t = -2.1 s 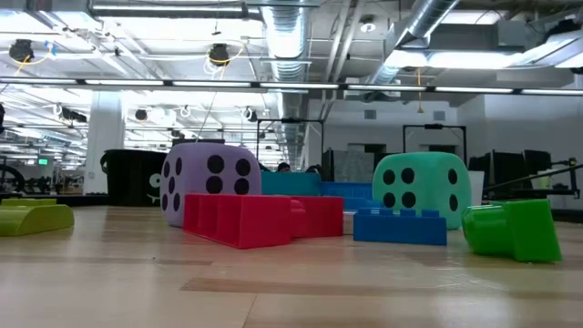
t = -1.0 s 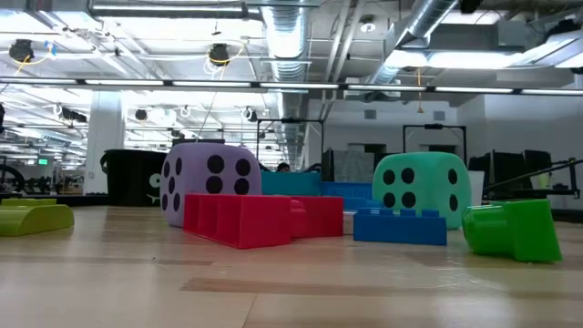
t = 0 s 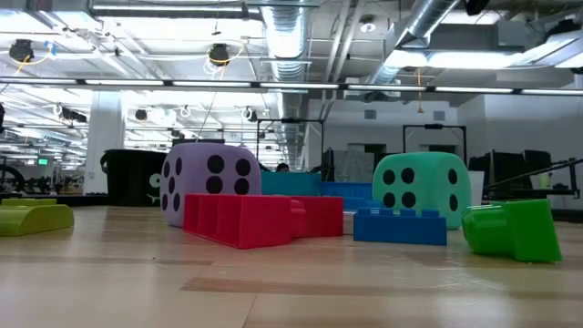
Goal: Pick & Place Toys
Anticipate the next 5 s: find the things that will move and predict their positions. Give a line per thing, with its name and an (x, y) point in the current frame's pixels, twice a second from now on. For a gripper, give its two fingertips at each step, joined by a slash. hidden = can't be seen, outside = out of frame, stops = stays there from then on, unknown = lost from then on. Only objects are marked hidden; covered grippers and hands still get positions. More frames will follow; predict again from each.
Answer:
robot's right gripper: outside outside/(413, 3) outside outside/(395, 5) outside/(388, 12) (429, 10)/(401, 39) (428, 57)/(394, 82) (435, 117)/(397, 129) (440, 118)/(400, 131) (439, 117)/(402, 132) (436, 122)/(398, 131)

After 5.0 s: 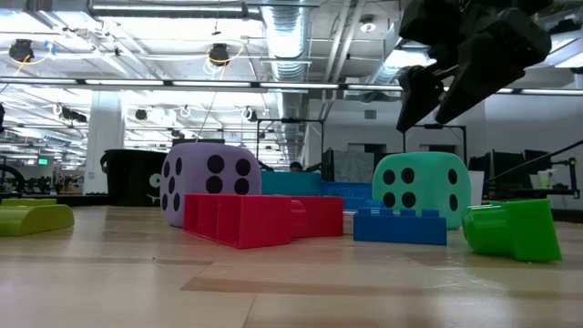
mint green plush die: (422, 191) (422, 191) (422, 191) (422, 191) (419, 191) (418, 191) (415, 191) (410, 191) stops
robot's right gripper: (436, 122)/(398, 131) (437, 131)/(399, 133) (434, 128)/(397, 132) (430, 145)/(394, 144) (417, 167)/(384, 161) (426, 180)/(398, 172) (425, 178)/(396, 169) (391, 138)/(372, 137) (401, 144)/(408, 142) (391, 108)/(419, 113) (411, 134)/(450, 134)

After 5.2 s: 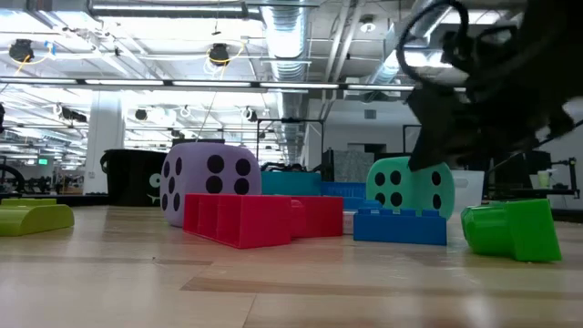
robot's right gripper: (410, 167)/(454, 164) (413, 163)/(459, 163) (423, 40)/(448, 73) (571, 81)/(549, 121) (557, 79)/(566, 136) (464, 75)/(522, 145) (481, 134)/(547, 180) (500, 156)/(577, 204) (464, 152)/(536, 199) (448, 158)/(521, 203) (436, 161)/(510, 204)

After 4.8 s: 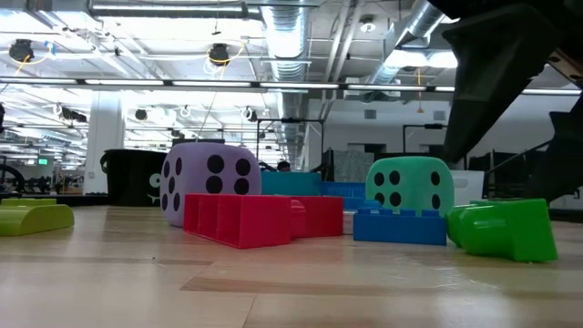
green two-stud toy block: (503, 231) (496, 230) (491, 230) (488, 232) (488, 232) (477, 238) (474, 238) (448, 229) (422, 220) (380, 198) (289, 103)
blue four-stud toy block: (400, 227) (387, 227) (379, 227) stops
robot's right gripper: (447, 160)/(523, 204) (416, 158)/(490, 202) (398, 139)/(471, 193) (378, 110)/(449, 178) (421, 152)/(485, 197) (431, 216)/(490, 254) (418, 213)/(472, 254) (421, 214)/(452, 241) (382, 185)/(391, 195) (352, 159)/(353, 160) (275, 79)/(275, 80)

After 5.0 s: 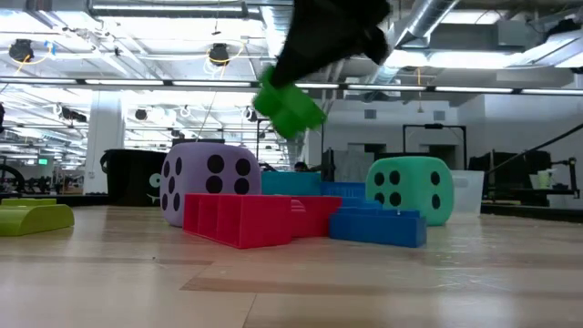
green two-stud toy block: (289, 103) (277, 59) (277, 51) (288, 35) (290, 36) (291, 87) (305, 131) (323, 163) (327, 169) (338, 135) (391, 122)
robot's right gripper: (275, 79)/(275, 80) (270, 49)/(270, 48) (272, 48)/(272, 48) (289, 35)/(288, 34) (289, 37)/(288, 36) (275, 95)/(275, 95) (295, 127)/(295, 127) (312, 156)/(312, 156) (318, 163)/(318, 163) (327, 131)/(327, 131) (387, 110)/(387, 110)

